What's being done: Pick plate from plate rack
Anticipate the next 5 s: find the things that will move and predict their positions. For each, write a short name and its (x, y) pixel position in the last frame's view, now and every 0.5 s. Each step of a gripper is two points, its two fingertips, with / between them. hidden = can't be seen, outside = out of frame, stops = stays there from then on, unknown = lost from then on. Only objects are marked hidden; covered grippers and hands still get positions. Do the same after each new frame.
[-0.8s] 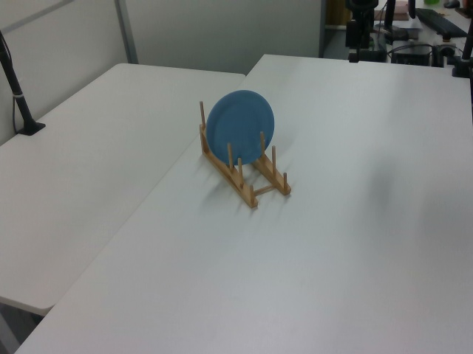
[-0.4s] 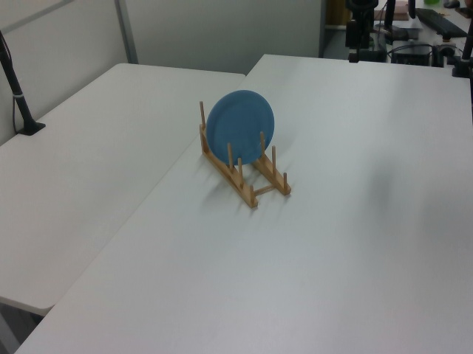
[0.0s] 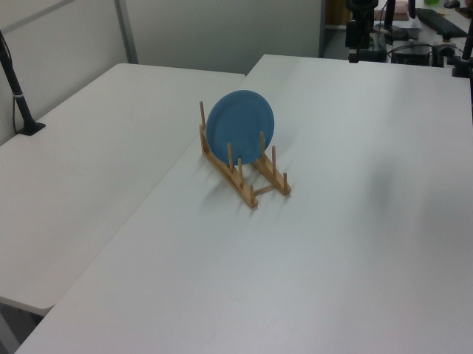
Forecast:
blue plate: (240, 128) (240, 128) (240, 128) (240, 128) (240, 127) (235, 122) (233, 104) (232, 92) (254, 118) (309, 143) (353, 162)
gripper: (364, 50)/(354, 63) (333, 53)/(322, 66) (293, 62)/(281, 80) (267, 84)/(259, 96) (261, 90)/(257, 97) (258, 94)/(257, 95) (256, 78)/(255, 79) (258, 60)/(257, 61) (274, 91)/(273, 91) (317, 117)/(317, 118) (340, 135)/(341, 136)

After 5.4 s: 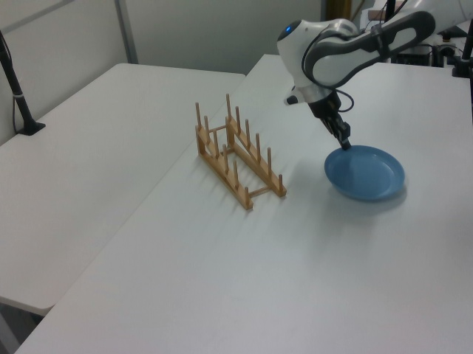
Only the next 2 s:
gripper: (346, 148)/(347, 149) (347, 152)/(352, 156) (333, 118)/(343, 132) (342, 69)/(333, 87) (356, 47)/(342, 61)

